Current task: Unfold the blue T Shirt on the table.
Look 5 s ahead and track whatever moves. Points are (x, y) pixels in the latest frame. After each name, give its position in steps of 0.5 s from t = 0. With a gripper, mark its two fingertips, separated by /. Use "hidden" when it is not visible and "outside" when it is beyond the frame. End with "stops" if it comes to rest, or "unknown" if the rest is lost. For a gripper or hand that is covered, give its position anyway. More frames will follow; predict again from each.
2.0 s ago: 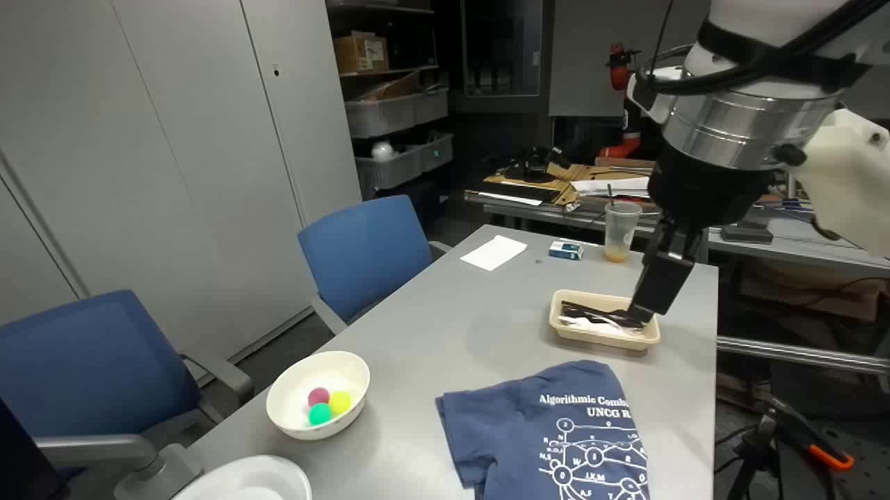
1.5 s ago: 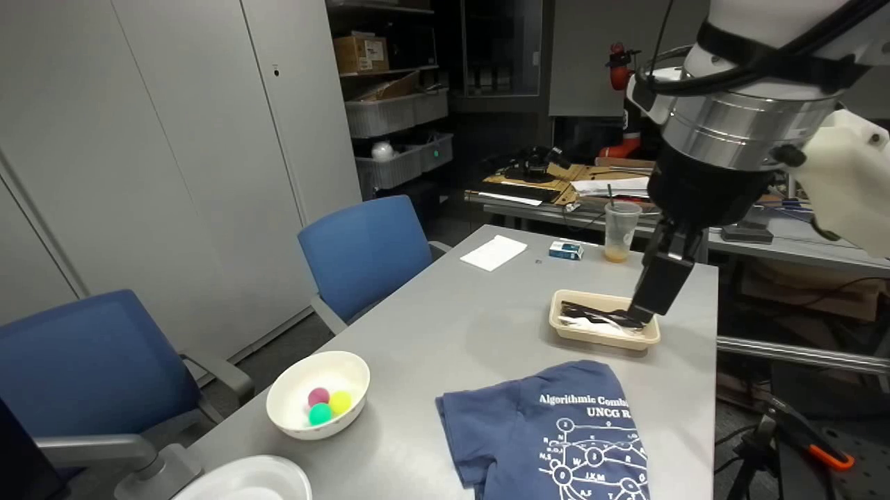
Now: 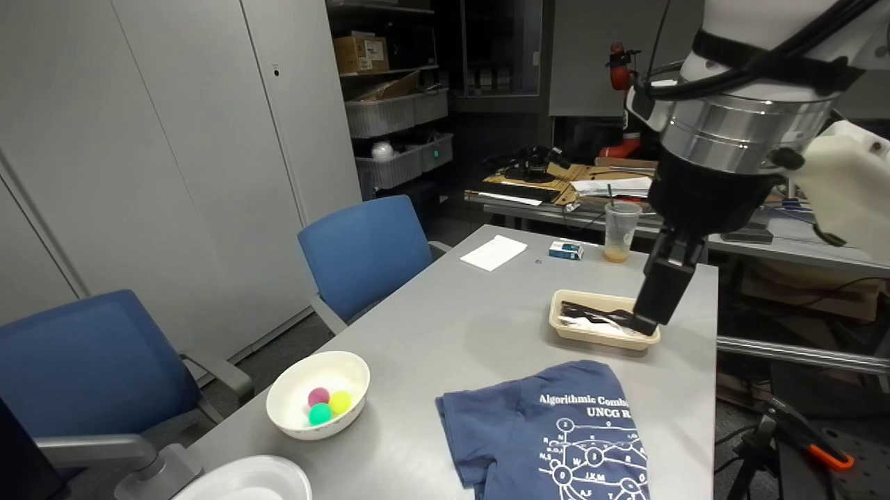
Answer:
gripper: (659, 271)/(640, 324) (666, 278)/(647, 331) (667, 282)/(647, 335) (626, 280)/(599, 328) (615, 286)/(587, 333) (593, 309)/(564, 359) (551, 345)/(522, 392) (553, 348)/(526, 395) (520, 362)/(505, 405) (505, 366)/(496, 407) (508, 367)/(500, 407)

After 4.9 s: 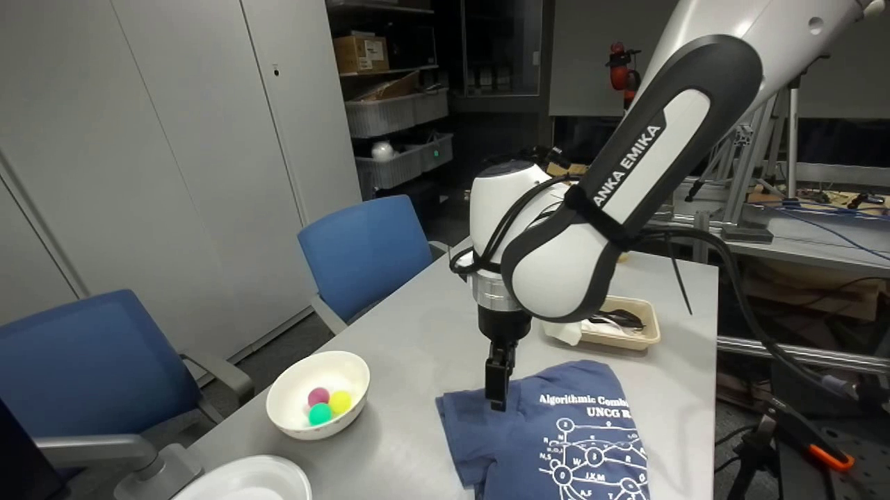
blue T-shirt: (551, 444) (551, 444) (551, 444) (551, 444) (548, 442) (477, 398) (424, 329) (403, 268) (382, 206) (398, 175) (419, 241)
gripper: (509, 366)/(500, 406) (490, 370)/(489, 407) (481, 387)/(481, 408) (486, 407)/(487, 415) (480, 400)/(480, 401) (425, 316)/(425, 318) (379, 224)/(378, 226) (352, 109)/(352, 111) (339, 17)/(338, 19) (381, 17)/(379, 19) (373, 91)/(372, 93)

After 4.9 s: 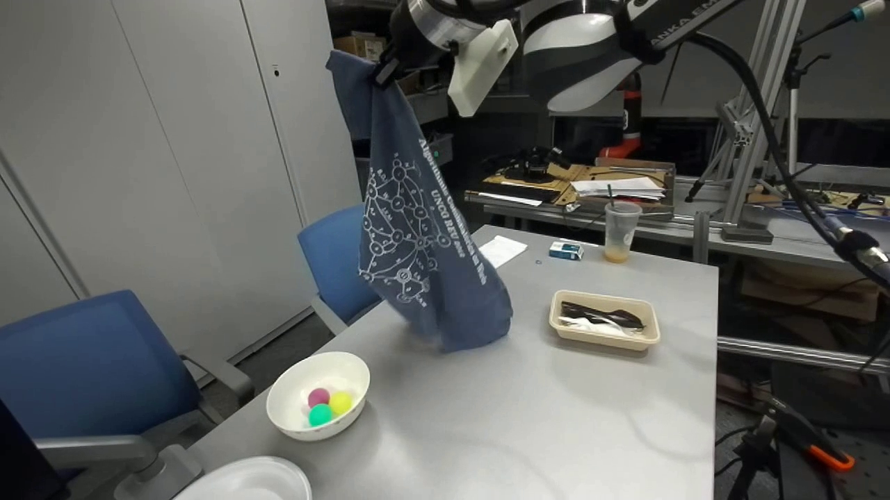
blue T-shirt: (421, 229) (406, 320) (432, 269) (461, 208) (445, 233) (446, 325) (451, 398) (458, 422) stops
gripper: (374, 81)/(372, 82) (390, 189)/(389, 191) (431, 148)/(430, 149) (434, 47)/(433, 49) (417, 91)/(416, 93) (431, 263)/(430, 266) (447, 422)/(448, 426) outside outside (554, 446)/outside (570, 456)/outside

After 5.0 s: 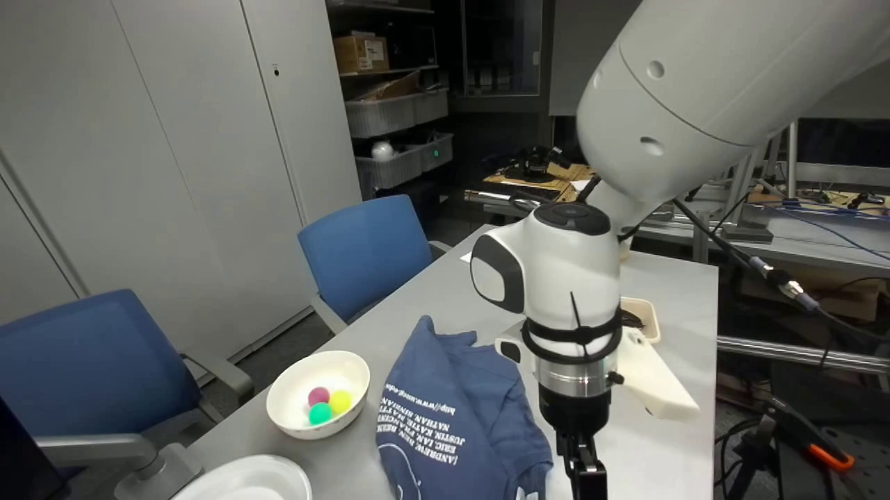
blue T-shirt: (459, 424) (459, 424) (459, 424) (459, 424) (464, 424) (484, 425) (521, 422) (542, 420) stops
gripper: (570, 456)/outside (538, 446)/outside (538, 434)/(543, 489) (522, 415)/(532, 465) (529, 422)/(539, 471) (564, 418)/(572, 464) (620, 411)/(621, 454) (631, 407)/(635, 451) (627, 402)/(636, 446) (609, 357)/(621, 401) (584, 338)/(594, 381)

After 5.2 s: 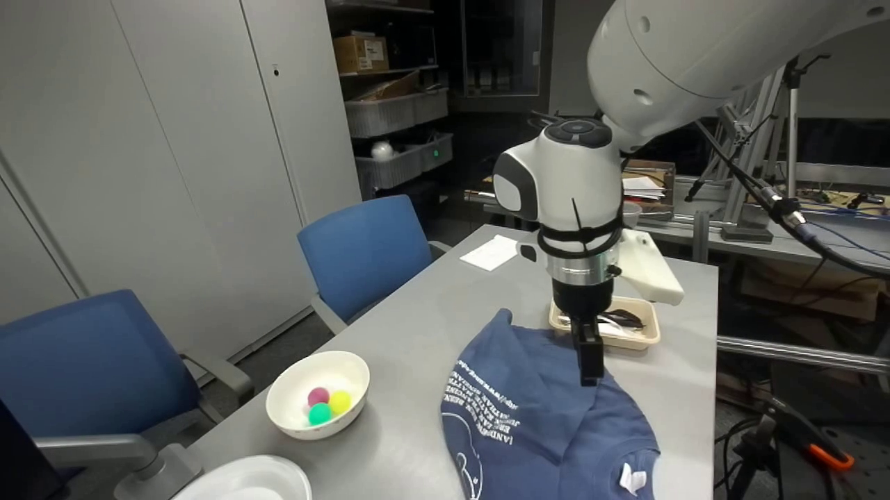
gripper: (583, 339)/(593, 383) (567, 375)/(583, 426) (563, 394)/(583, 447) (561, 396)/(580, 443) (564, 407)/(570, 423) (563, 404)/(564, 406) (562, 373)/(564, 378) (565, 371)/(583, 406) (577, 372)/(593, 403) (589, 385)/(590, 387) (578, 375)/(578, 375)

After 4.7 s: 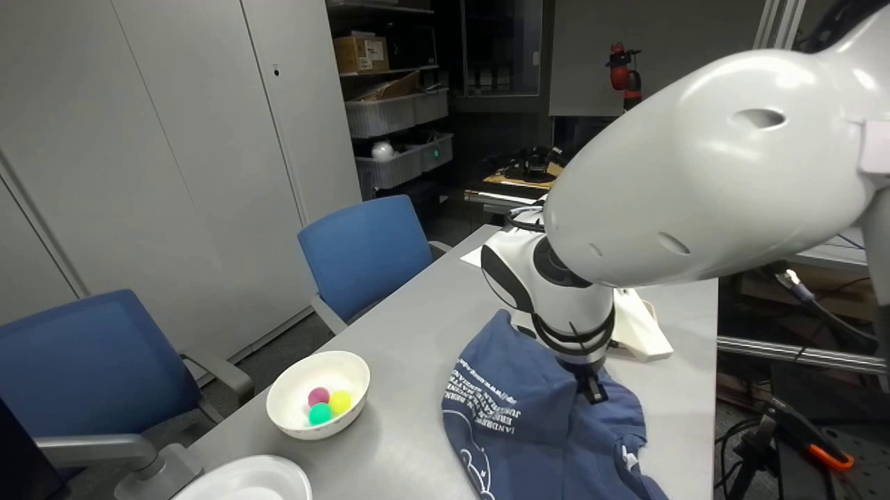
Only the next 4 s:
blue T-shirt: (542, 419) (541, 419) (540, 419) (518, 423) (500, 424) (492, 425) stops
gripper: (588, 384)/(588, 384) (549, 348)/(550, 348) (463, 328)/(463, 329) (399, 336)/(399, 337) (382, 366)/(382, 366) (382, 375)/(381, 376) (403, 366)/(391, 393) (457, 343)/(442, 395) (540, 274)/(533, 316)

